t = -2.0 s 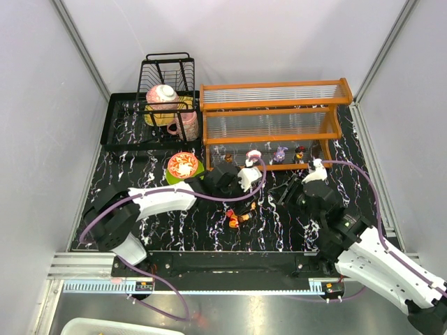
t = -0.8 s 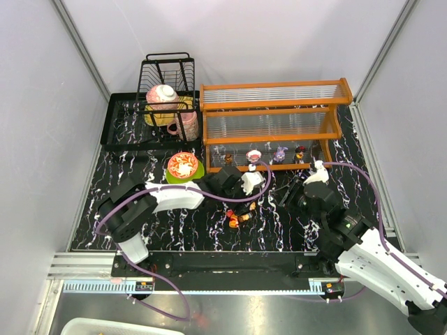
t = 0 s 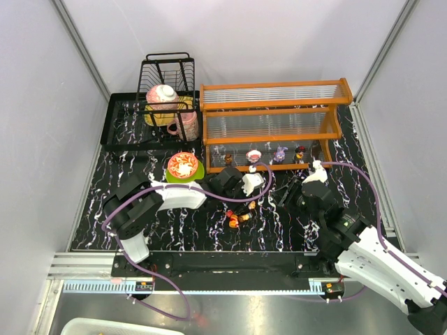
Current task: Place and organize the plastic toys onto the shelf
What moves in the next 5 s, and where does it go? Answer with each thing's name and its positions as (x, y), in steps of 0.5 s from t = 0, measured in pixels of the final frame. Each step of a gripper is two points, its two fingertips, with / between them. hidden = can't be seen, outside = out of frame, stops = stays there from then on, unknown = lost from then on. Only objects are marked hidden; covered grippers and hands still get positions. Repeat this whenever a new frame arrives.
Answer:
yellow rabbit toy: (252, 206) (253, 205) (254, 199) (251, 193) (249, 190) (251, 193) (252, 196) (254, 196) hidden hidden hidden
robot's left gripper: (243, 201)/(248, 209) (246, 204)/(249, 208) (248, 200)/(251, 203) (244, 189)/(247, 192) (241, 192)/(245, 195) (245, 196)/(248, 199) (244, 195)/(248, 198) (245, 194)/(248, 198) (243, 194)/(247, 197) (242, 193)/(246, 196) (237, 188)/(253, 202)
robot's right gripper: (271, 193)/(278, 196) (272, 192)/(278, 195) (273, 191)/(278, 195) (262, 189)/(269, 197) (254, 184)/(261, 194) (252, 187)/(259, 197) (252, 188)/(257, 197) (251, 189)/(255, 197) stops

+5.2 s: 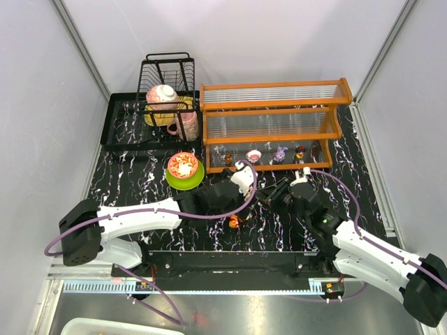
yellow rabbit toy: hidden (258, 171) (281, 148) (301, 141) (306, 129) (307, 127) stops
robot's left gripper: (235, 187)/(253, 203) (207, 178)/(229, 193) (194, 183)/(217, 196) (193, 185)/(215, 198) (193, 182)/(216, 196) stops
robot's right gripper: (253, 192)/(255, 196) (261, 171)/(265, 172) (282, 148)/(287, 148) (303, 138)/(309, 138) (309, 126)/(315, 126) (309, 125)/(314, 124) (307, 124)/(312, 124) (306, 122)/(311, 121) stops

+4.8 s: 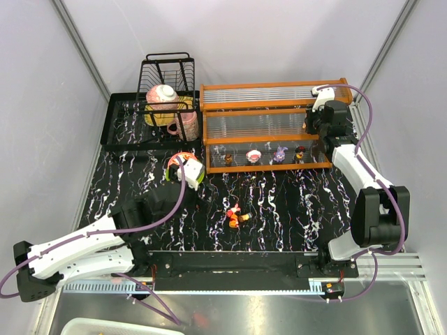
robot's left gripper: (193, 180)/(216, 193) (192, 179)/(215, 192) (191, 179)/(214, 192) (188, 177)/(212, 189) (186, 178)/(210, 188) (189, 180)/(214, 188) (195, 184)/(219, 193) (199, 189)/(222, 198) (203, 192)/(225, 202) stops
robot's right gripper: (307, 120)/(312, 119) (305, 123)/(313, 122) (302, 124)/(315, 123) (301, 120)/(317, 120) (303, 125)/(316, 127) (259, 173)/(271, 174) (252, 194)/(264, 197) (242, 200)/(252, 203) (239, 206)/(248, 208) (232, 210)/(241, 211) (230, 213)/(239, 214)

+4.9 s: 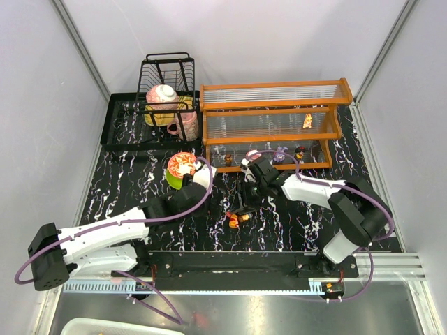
orange tiger toy: (233, 221) (233, 221) (233, 221) (234, 221) (234, 221) (234, 221) (236, 211) (254, 182) (274, 148) (286, 125) hidden
robot's left gripper: (201, 193)/(223, 203) (200, 193)/(222, 203) (200, 193)/(222, 203) (200, 193)/(222, 203) (200, 193)/(222, 203) (200, 193)/(222, 203) (196, 188)/(219, 197) (195, 186)/(218, 195) stops
robot's right gripper: (231, 213)/(239, 213) (230, 215)/(238, 215) (231, 218)/(239, 219) (231, 219)/(239, 219) (232, 219)/(239, 220) (232, 219)/(236, 220) (233, 209)/(237, 210) (251, 179)/(256, 179) (274, 143)/(279, 143) (284, 127)/(290, 127) (288, 125)/(293, 126)

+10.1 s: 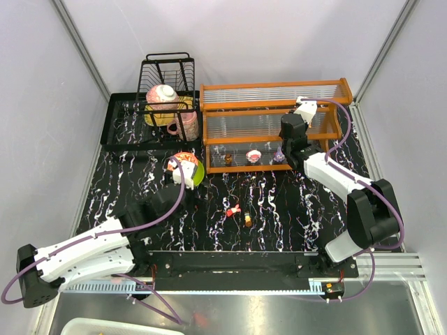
robot's right gripper: (289, 123)/(294, 125) (288, 123)/(293, 125) (288, 124)/(293, 125) (288, 124)/(293, 125) (288, 124)/(293, 125) (289, 124)/(294, 126) (290, 124)/(295, 126) (283, 121)/(288, 122) (279, 124)/(284, 124) (288, 126)/(293, 126) (288, 123)/(293, 124)

